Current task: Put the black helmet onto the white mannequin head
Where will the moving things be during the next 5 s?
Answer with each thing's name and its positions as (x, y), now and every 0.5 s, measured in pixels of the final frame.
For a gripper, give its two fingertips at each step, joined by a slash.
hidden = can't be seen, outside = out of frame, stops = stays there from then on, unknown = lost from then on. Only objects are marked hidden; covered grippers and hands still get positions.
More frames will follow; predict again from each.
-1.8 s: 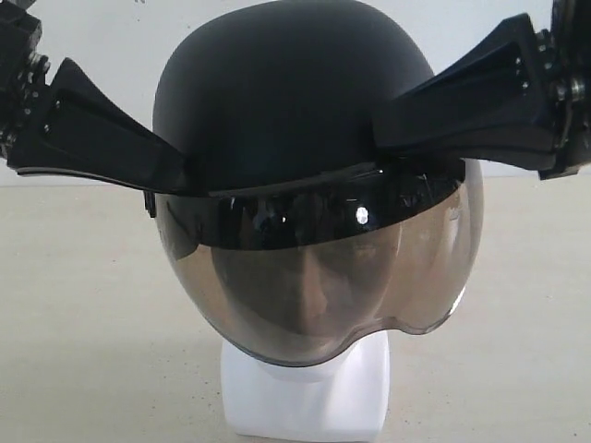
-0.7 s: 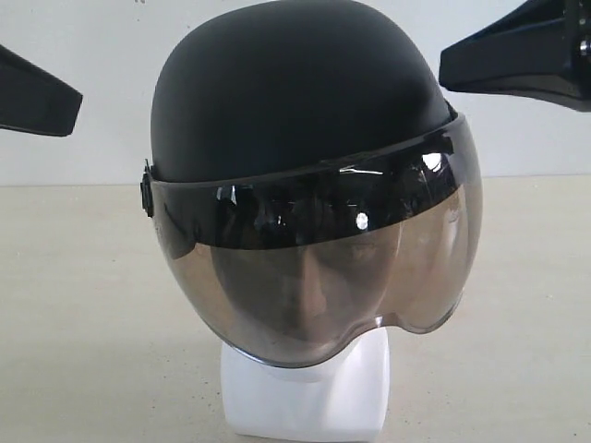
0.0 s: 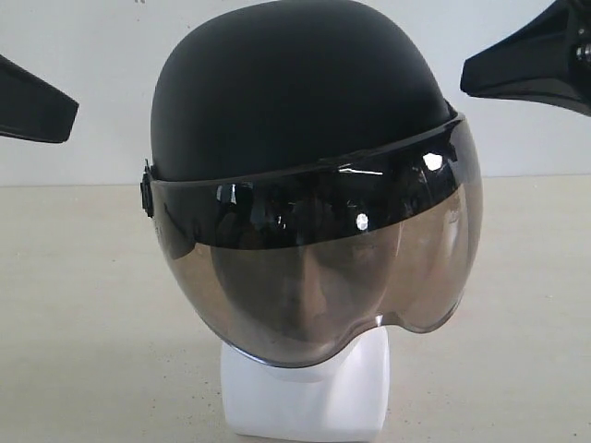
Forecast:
black helmet with tinted visor: (312, 182) (305, 181) (303, 180) (307, 180) (309, 180) (305, 180) (301, 180) (303, 182) (295, 182) stops
left gripper: (74, 121)/(69, 132) (78, 112)/(73, 125) (87, 91)/(81, 107) (112, 78)/(107, 93) (134, 72)/(130, 87) (141, 98)/(136, 113) (148, 124)/(142, 139) (143, 195)/(137, 207) (139, 107)/(134, 120) (164, 77)/(158, 90) (173, 83)/(167, 96)
right gripper: (462, 75)/(468, 86) (462, 123)/(468, 132) (464, 145)/(469, 154) (452, 114)/(457, 124) (442, 94)/(447, 104) (442, 114)/(448, 124) (443, 135)/(449, 145) (447, 164)/(452, 173) (447, 177)/(453, 186) stops

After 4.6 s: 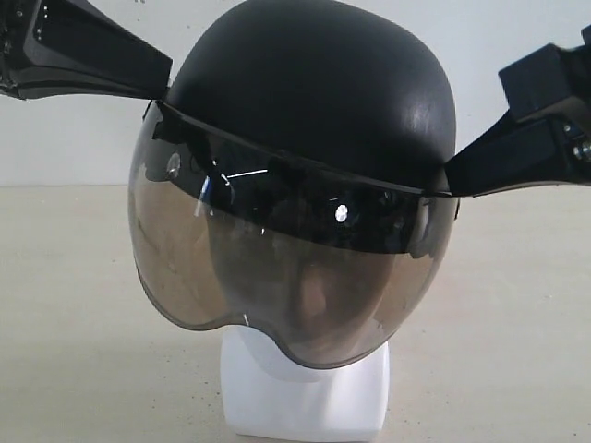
black helmet with tinted visor: (294, 182) (297, 182) (301, 182) (304, 183) (305, 180) (300, 181) (292, 183) (310, 189) stops
left gripper: (170, 77)/(164, 90) (173, 85)/(168, 98) (177, 94)/(171, 107) (179, 104)/(174, 117) (167, 151)/(160, 161) (156, 171)/(149, 181) (146, 178)/(139, 189) (138, 173)/(132, 184) (125, 168)/(119, 180) outside outside
right gripper: (447, 179)/(452, 187) (448, 178)/(454, 186) (449, 177)/(455, 185) (451, 177)/(456, 186) (449, 186)/(455, 195) (445, 184)/(451, 194) (440, 177)/(446, 186) (457, 146)/(463, 156) (462, 148)/(467, 158) outside outside

